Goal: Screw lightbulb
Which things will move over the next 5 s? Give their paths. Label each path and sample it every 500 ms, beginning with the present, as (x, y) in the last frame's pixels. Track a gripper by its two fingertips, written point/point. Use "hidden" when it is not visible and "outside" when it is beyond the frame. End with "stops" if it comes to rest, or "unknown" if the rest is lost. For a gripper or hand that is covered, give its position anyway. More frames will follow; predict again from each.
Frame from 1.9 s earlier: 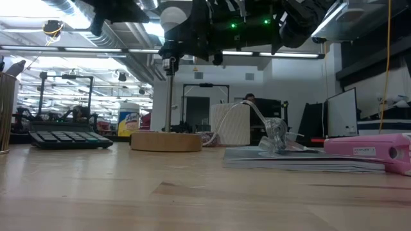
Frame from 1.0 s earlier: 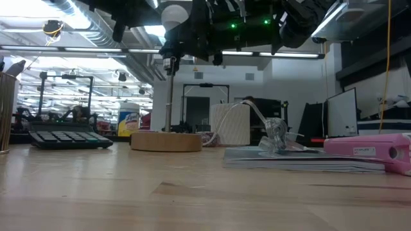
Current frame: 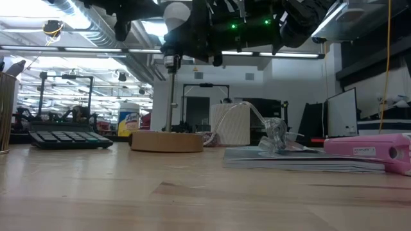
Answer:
robot's left gripper: (163, 15)/(163, 15) outside (165, 8)/(165, 8) (165, 8)/(165, 8) (161, 23)/(161, 23) (160, 18)/(160, 18) (159, 10)/(159, 10) outside (163, 2)/(163, 2) (160, 14)/(160, 14) (159, 17)/(159, 17)
robot's right gripper: (166, 39)/(175, 50) (166, 39)/(175, 50) (165, 38)/(174, 49) (167, 40)/(174, 49) (167, 40)/(174, 48) (167, 40)/(173, 48) (168, 41)/(174, 48) (168, 37)/(173, 45) (165, 31)/(174, 44) (165, 26)/(174, 40) (166, 20)/(174, 34)

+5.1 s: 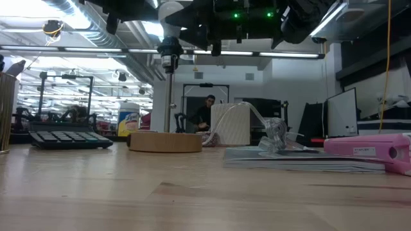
white lightbulb: (171, 22) (173, 22) (173, 23) (174, 22) (175, 24) (176, 25) (176, 26) (176, 26) (178, 27) (181, 32) (182, 33)
lamp with round wooden base: (167, 103) (167, 103) (168, 103) (168, 103) (169, 102) (170, 102) (172, 103) (172, 103) (173, 103) (178, 104) (179, 105)
bundled white power cord: (267, 132) (267, 132) (267, 132) (267, 132) (267, 132) (267, 132) (267, 132) (267, 132) (267, 132) (259, 133) (256, 133)
robot's left gripper: (159, 18)/(159, 18) (160, 14)/(160, 14) outside (166, 23)/(166, 23) (167, 21)/(167, 21) (167, 19)/(167, 19) outside (163, 9)/(163, 9) (167, 23)/(167, 23) (167, 17)/(168, 16) (166, 11)/(166, 11)
robot's right gripper: (166, 20)/(174, 34) (169, 30)/(179, 42) (169, 32)/(179, 44) (168, 29)/(178, 41) (168, 30)/(177, 42) (169, 33)/(178, 44) (178, 26)/(186, 37) (180, 21)/(190, 32) (182, 20)/(191, 31) (185, 26)/(196, 35) (185, 26)/(196, 35)

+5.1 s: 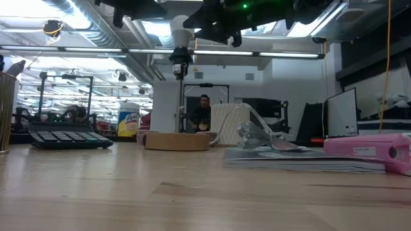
white lightbulb: (182, 33) (182, 33) (183, 33) (185, 35) (186, 37) (186, 37) (187, 37) (187, 37) stops
lamp with round wooden base: (179, 105) (179, 105) (179, 105) (181, 105) (183, 105) (183, 105) (183, 105) (183, 105) (184, 105) (187, 106) (188, 106)
robot's left gripper: (166, 15)/(166, 15) (173, 29)/(173, 29) (174, 26)/(174, 25) (176, 24)/(176, 23) (176, 17)/(176, 17) (170, 32)/(171, 31) (174, 32)/(174, 32) (179, 34)/(179, 34) (179, 32)/(179, 32) (181, 29)/(181, 29) (183, 17)/(183, 17)
robot's right gripper: (185, 26)/(196, 35) (186, 27)/(197, 36) (188, 29)/(199, 37) (190, 33)/(202, 40) (189, 33)/(201, 40) (189, 32)/(201, 39) (193, 21)/(205, 30) (195, 27)/(206, 35) (196, 28)/(208, 36) (202, 34)/(215, 39) (202, 36)/(214, 42)

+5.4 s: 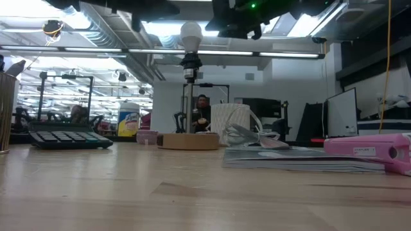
robot's left gripper: (179, 12)/(179, 12) (174, 28)/(174, 28) (179, 35)/(179, 35) (181, 31)/(181, 31) (183, 25)/(183, 25) (179, 19)/(179, 19) (180, 31)/(180, 31) (181, 34)/(181, 33) (185, 28)/(185, 28) (180, 17)/(180, 17) (186, 35)/(186, 35)
robot's right gripper: (206, 30)/(218, 35) (201, 19)/(212, 27) (199, 25)/(210, 32) (203, 30)/(215, 36) (204, 32)/(216, 38) (206, 13)/(217, 20) (200, 30)/(212, 36) (200, 30)/(211, 36) (202, 33)/(214, 38) (203, 27)/(215, 32) (202, 33)/(214, 38)

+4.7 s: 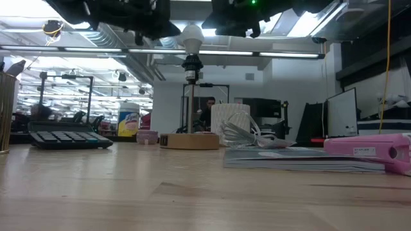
robot's left gripper: (181, 32)/(181, 32) (186, 35)/(186, 35) (187, 33)/(187, 33) (189, 30)/(189, 30) (189, 28)/(189, 28) (186, 24)/(186, 24) (181, 26)/(181, 26) (180, 38)/(180, 38) (184, 40)/(184, 40) (185, 38)/(185, 38) (187, 35)/(187, 35)
robot's right gripper: (203, 27)/(215, 32) (202, 35)/(214, 40) (205, 38)/(217, 42) (207, 40)/(219, 43) (207, 40)/(219, 44) (207, 40)/(219, 42) (208, 36)/(221, 39) (202, 23)/(214, 29) (202, 32)/(214, 37) (205, 33)/(217, 38) (207, 35)/(220, 39)

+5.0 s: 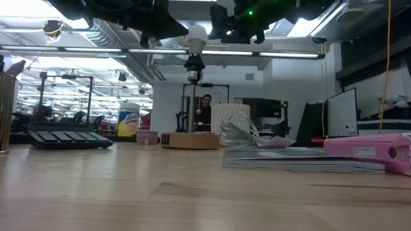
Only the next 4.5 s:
white lightbulb: (196, 40) (195, 39) (195, 39) (195, 40) (192, 40) (188, 40) stops
robot's right gripper: (207, 35)/(220, 39) (204, 33)/(216, 38) (204, 33)/(216, 38) (205, 37)/(217, 41) (205, 37)/(216, 41) (204, 38)/(216, 42) (205, 38)/(217, 42) (206, 44)/(217, 47) (197, 39)/(207, 45) (193, 40)/(202, 47)

